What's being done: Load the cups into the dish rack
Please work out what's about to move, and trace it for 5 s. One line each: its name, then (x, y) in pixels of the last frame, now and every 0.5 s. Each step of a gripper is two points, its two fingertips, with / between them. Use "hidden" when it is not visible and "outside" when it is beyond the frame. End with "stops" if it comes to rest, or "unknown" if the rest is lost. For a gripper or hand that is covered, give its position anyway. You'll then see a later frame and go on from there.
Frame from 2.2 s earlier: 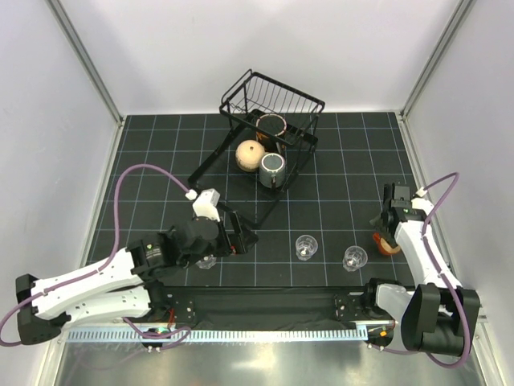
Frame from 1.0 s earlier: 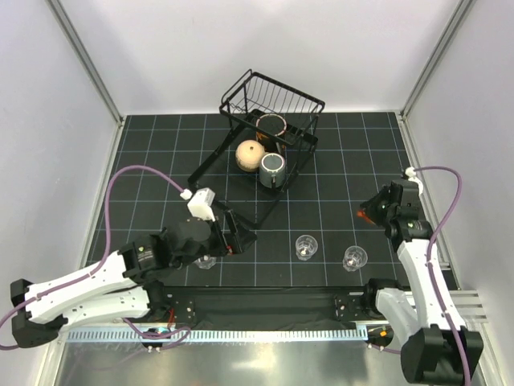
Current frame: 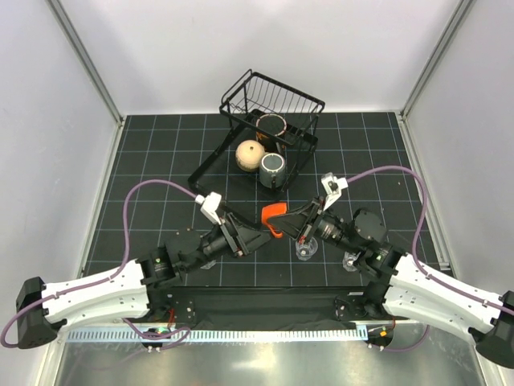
small orange mug: (275, 216) (276, 216) (276, 216) (276, 216) (275, 214) (276, 216) (274, 216) (269, 213) (253, 200) (237, 187) (222, 176)
left gripper: (271, 236)/(262, 240) (274, 233)/(265, 238) (277, 230)/(269, 236) (278, 231)/(270, 236) (276, 232)/(270, 235) (277, 233)/(271, 236) (274, 233)/(270, 235) (269, 229)/(266, 231) (254, 216)/(251, 219) (239, 202)/(236, 206) (226, 190)/(223, 195)
right gripper: (268, 220)/(275, 225) (269, 219)/(276, 226) (270, 219)/(276, 226) (269, 219)/(276, 226) (266, 220)/(274, 225) (266, 222)/(274, 227) (264, 221)/(273, 227) (263, 218)/(273, 228) (269, 219)/(281, 232) (276, 220)/(289, 236) (289, 223)/(301, 241)

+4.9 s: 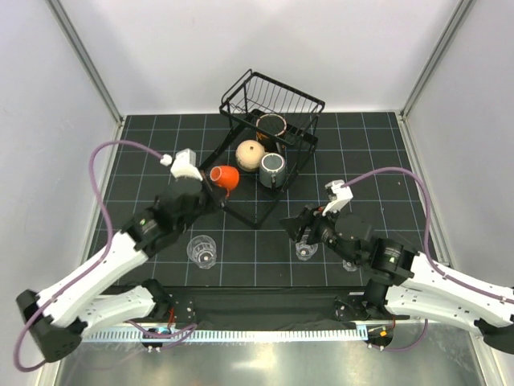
small orange mug: (225, 178) hidden hidden hidden hidden hidden hidden hidden hidden (225, 160) (225, 161)
left gripper: (227, 192)/(224, 197) (231, 185)/(226, 188) (238, 178)/(230, 180) (242, 170)/(234, 171) (241, 170)/(232, 172) (242, 171)/(231, 175) (247, 172)/(232, 179) (254, 167)/(237, 175) (246, 172)/(232, 179) (239, 176)/(228, 184) (218, 196)/(205, 209)
right gripper: (281, 221)/(295, 239) (300, 222)/(313, 242) (315, 221)/(328, 244) (318, 220)/(331, 244) (318, 221)/(330, 245) (318, 222)/(331, 246) (320, 223)/(333, 246) (321, 224)/(334, 247) (313, 228)/(323, 249) (304, 233)/(313, 252) (261, 233)/(270, 249)

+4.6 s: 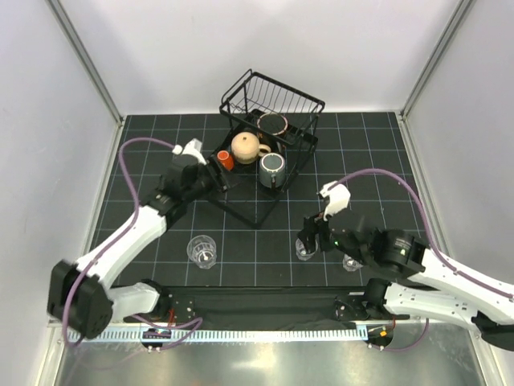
large clear glass: (202, 252) (202, 252) (202, 252) (202, 252) (198, 253) (222, 235) (247, 218) (265, 211) (257, 212) (252, 214) (249, 215)
left gripper: (235, 183)/(222, 192) (213, 200)/(199, 214) (193, 216)/(179, 234) (194, 215)/(180, 234) (194, 214)/(180, 233) (205, 211)/(189, 234) (216, 207)/(199, 235) (234, 196)/(212, 237) (242, 191)/(222, 234) stops
right gripper: (299, 233)/(309, 252) (251, 232)/(259, 248) (208, 233)/(214, 246) (209, 242)/(214, 253) (206, 244)/(211, 249) (234, 227)/(240, 234) (261, 210)/(269, 219) (280, 206)/(286, 212) (272, 207)/(278, 212) (269, 209)/(275, 213) (265, 209)/(271, 214)

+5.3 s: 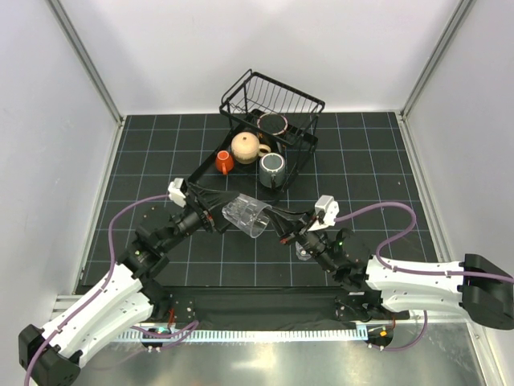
large clear glass: (247, 215) (246, 216) (240, 193) (239, 186) (249, 177) (251, 175) (248, 175) stops
left gripper: (239, 194)/(222, 232) (240, 197)/(221, 230) (239, 176)/(223, 201) (247, 176)/(228, 189) (260, 175)/(239, 179) (262, 171)/(242, 174) (260, 170)/(239, 171) (258, 170)/(236, 174) (242, 192)/(225, 204) (232, 208)/(211, 228) (237, 213)/(212, 234)
right gripper: (263, 209)/(269, 215) (269, 204)/(271, 230) (290, 206)/(299, 230) (312, 209)/(320, 235) (319, 209)/(327, 236) (322, 211)/(330, 238) (316, 214)/(325, 240) (301, 220)/(306, 243) (291, 224)/(295, 245) (286, 239)/(292, 254) (293, 249)/(299, 257)

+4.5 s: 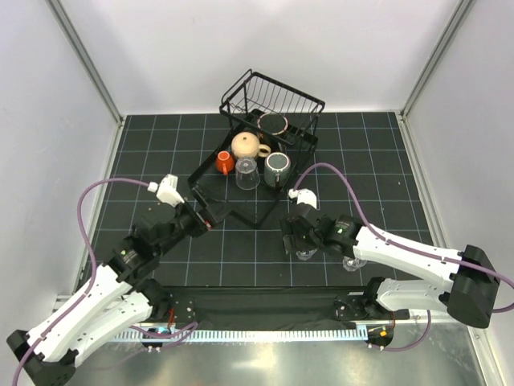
small clear glass: (306, 248) (308, 249) (308, 249) (301, 237) (297, 219) (294, 219) (289, 223) (287, 224) (287, 224) (259, 199) (234, 185)
left gripper: (232, 207)/(211, 228) (237, 213)/(212, 234) (242, 215)/(215, 237) (251, 217)/(228, 237) (266, 222)/(247, 235) (281, 227)/(263, 234) (285, 224)/(272, 230) (287, 224)/(276, 229) (285, 223)/(277, 228) (260, 197)/(252, 205) (234, 179)/(225, 186)
right gripper: (286, 239)/(292, 254) (293, 249)/(299, 257) (297, 251)/(302, 257) (294, 237)/(301, 244) (294, 223)/(300, 229) (293, 225)/(299, 230) (290, 231)/(296, 233) (287, 232)/(294, 232) (287, 231)/(295, 234) (299, 220)/(314, 241) (318, 222)/(333, 244)

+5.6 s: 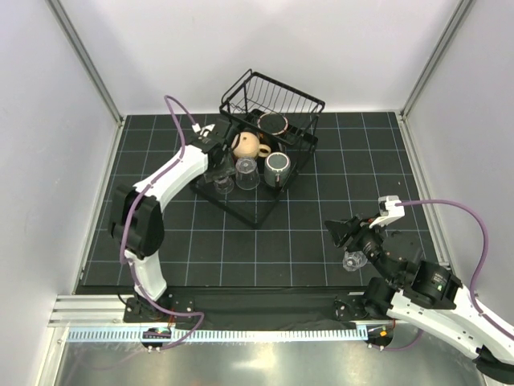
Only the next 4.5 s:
small clear glass: (354, 259) (354, 259) (354, 259) (354, 259) (354, 259) (354, 259) (348, 255) (323, 237) (292, 218) (281, 221)
left gripper: (230, 173)/(215, 179) (232, 174)/(211, 180) (237, 173)/(206, 183) (241, 186)/(210, 199) (242, 205)/(214, 222) (239, 208)/(207, 232) (240, 210)/(207, 236) (247, 210)/(216, 238) (261, 211)/(236, 235) (276, 219)/(260, 230)
right gripper: (324, 222)/(338, 245) (324, 222)/(338, 245) (325, 223)/(337, 245) (328, 224)/(338, 245) (332, 229)/(341, 247) (331, 247)/(347, 256) (332, 252)/(345, 257) (315, 236)/(322, 241) (288, 218)/(295, 223) (278, 222)/(285, 225)

